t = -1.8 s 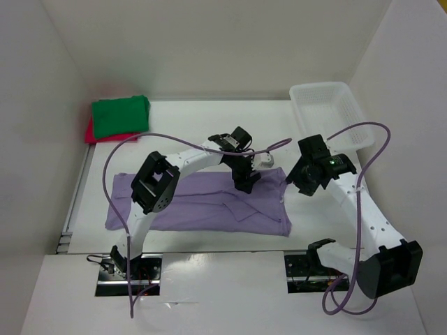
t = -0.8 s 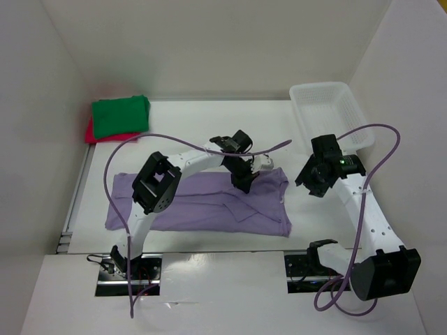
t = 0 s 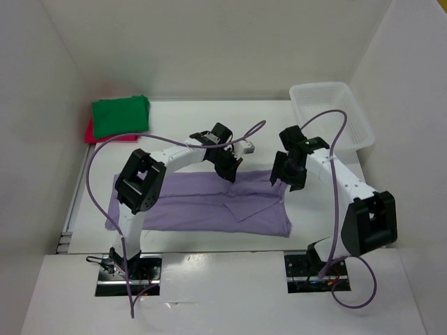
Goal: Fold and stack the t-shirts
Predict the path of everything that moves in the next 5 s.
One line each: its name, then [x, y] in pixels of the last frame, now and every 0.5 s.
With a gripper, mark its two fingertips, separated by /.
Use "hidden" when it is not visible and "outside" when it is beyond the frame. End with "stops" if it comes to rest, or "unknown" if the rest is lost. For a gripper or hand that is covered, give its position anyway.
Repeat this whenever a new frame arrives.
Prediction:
purple t-shirt: [201, 202] [201, 202] [201, 202] [201, 202] [201, 202] [201, 202] [201, 202] [201, 202] [196, 204] [186, 199] [181, 183]
robot's left gripper: [235, 181]/[235, 181] [235, 181]/[235, 181] [235, 181]/[235, 181] [234, 177]/[234, 177] [233, 177]/[233, 178] [223, 173]/[228, 179] [201, 162]/[208, 169] [116, 165]/[131, 168] [107, 175]/[122, 179] [94, 183]/[110, 185] [91, 181]/[108, 183]
robot's right gripper: [273, 185]/[290, 190] [268, 181]/[279, 184] [271, 185]/[272, 185] [274, 174]/[274, 174] [271, 180]/[277, 182] [275, 177]/[283, 180] [275, 193]/[282, 197] [269, 204]/[285, 221] [270, 223]/[274, 227] [264, 203]/[264, 203] [255, 153]/[255, 153]

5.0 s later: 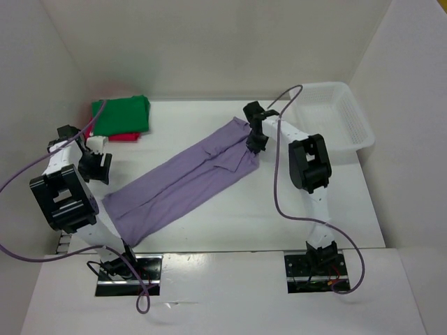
purple t-shirt: [181, 183] [196, 166] [196, 165] [196, 165] [196, 165] [198, 166] [207, 171] [216, 175] [225, 180] stops
robot's left gripper: [91, 181]/[108, 183] [111, 177]/[129, 181] [118, 190]/[136, 194] [128, 195]/[132, 196] [143, 203]/[149, 208] [126, 199]/[136, 207] [123, 197]/[135, 206] [131, 184]/[143, 194] [159, 178]/[168, 195] [181, 204]/[171, 225] [199, 224]/[180, 238]
robot's right gripper: [255, 153]/[255, 153] [247, 120]/[265, 123] [258, 94]/[282, 96] [207, 193]/[224, 193] [187, 231]/[205, 232] [167, 233]/[183, 237] [191, 234]/[191, 234] [239, 253]/[239, 253] [254, 246]/[261, 254] [249, 244]/[265, 252] [242, 236]/[258, 242]

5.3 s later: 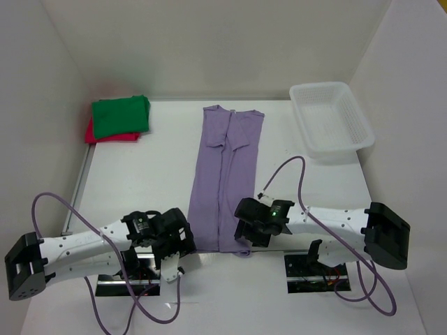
purple t-shirt: [225, 180] [225, 180] [225, 180] [226, 177] [227, 162] [228, 156] [228, 152] stops
robot's left gripper: [192, 238]/[171, 248] [199, 246]/[183, 251] [193, 252]/[192, 253] [198, 233]/[198, 233] [196, 178]/[196, 178] [208, 148]/[208, 148] [206, 143]/[206, 143] [203, 134]/[205, 142] [201, 138]/[201, 148] [206, 149]/[205, 159] [204, 154]/[204, 154]
robot's right gripper: [236, 237]/[252, 243] [235, 237]/[251, 243] [237, 242]/[250, 246] [242, 236]/[242, 236] [247, 185]/[247, 185] [253, 158]/[253, 158] [251, 151]/[251, 151] [250, 141]/[261, 145] [253, 146]/[263, 148] [249, 156]/[260, 159] [251, 148]/[253, 149]

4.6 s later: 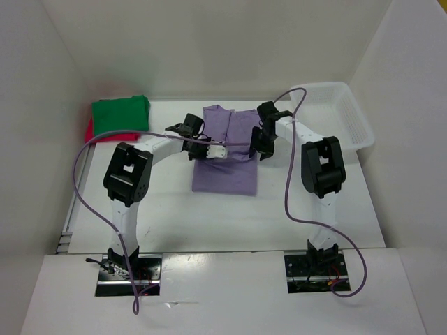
robot's left gripper: [205, 154]/[204, 158] [203, 152]/[203, 152] [199, 145]/[199, 145] [195, 136]/[201, 151] [171, 135]/[183, 146] [187, 135]/[199, 143] [195, 144]/[202, 149] [204, 141]/[204, 141] [207, 137]/[207, 137] [201, 136]/[206, 139] [186, 146]/[196, 153]
robot's right gripper: [250, 157]/[259, 159] [251, 146]/[252, 146] [258, 144]/[258, 144] [254, 152]/[262, 154] [247, 151]/[259, 153] [247, 146]/[256, 147] [246, 145]/[249, 146] [249, 149]/[249, 149] [259, 145]/[259, 145] [253, 142]/[260, 143] [252, 153]/[267, 157]

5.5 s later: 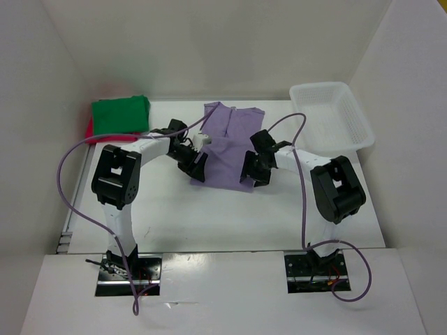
purple t-shirt: [228, 148] [226, 150] [225, 155] [225, 162] [224, 169] [227, 176] [228, 180] [227, 175] [228, 172] stops
robot's left gripper: [196, 175]/[204, 181] [200, 185]/[201, 186] [195, 191]/[201, 195] [198, 195]/[198, 195] [186, 205]/[186, 205] [187, 194]/[187, 194] [197, 161]/[197, 161] [203, 147]/[203, 147] [208, 141]/[208, 141] [197, 134]/[202, 136] [209, 140]/[214, 144]
robot's right gripper: [241, 181]/[254, 185] [241, 188]/[252, 192] [242, 191]/[253, 195] [249, 196]/[249, 196] [247, 206]/[247, 206] [249, 221]/[249, 221] [256, 192]/[256, 192] [257, 176]/[257, 176] [259, 162]/[263, 164] [259, 149]/[259, 149] [253, 157]/[253, 157]

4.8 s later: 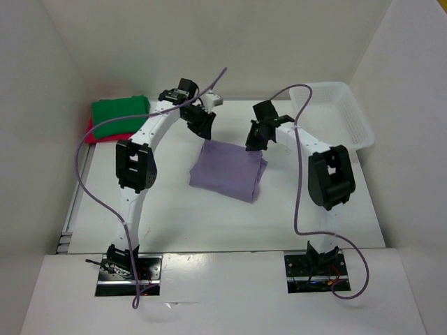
purple t-shirt: [228, 170] [228, 170] [228, 170] [229, 171] [233, 173] [220, 164] [174, 119] [146, 109] [128, 113] stops
robot's left gripper: [206, 135]/[211, 139] [194, 140]/[199, 143] [192, 152]/[205, 159] [197, 163]/[208, 167] [215, 173]/[215, 173] [199, 155]/[199, 155] [162, 108]/[162, 108] [129, 97]/[129, 97] [104, 115]/[104, 115] [96, 110]/[110, 114] [79, 100]/[98, 105]
robot's right gripper: [248, 149]/[248, 149] [257, 156]/[257, 156] [255, 159]/[268, 165] [253, 173]/[266, 179] [255, 168]/[268, 174] [267, 158]/[279, 166] [271, 158]/[284, 166] [274, 158]/[286, 166] [275, 161]/[288, 168] stops

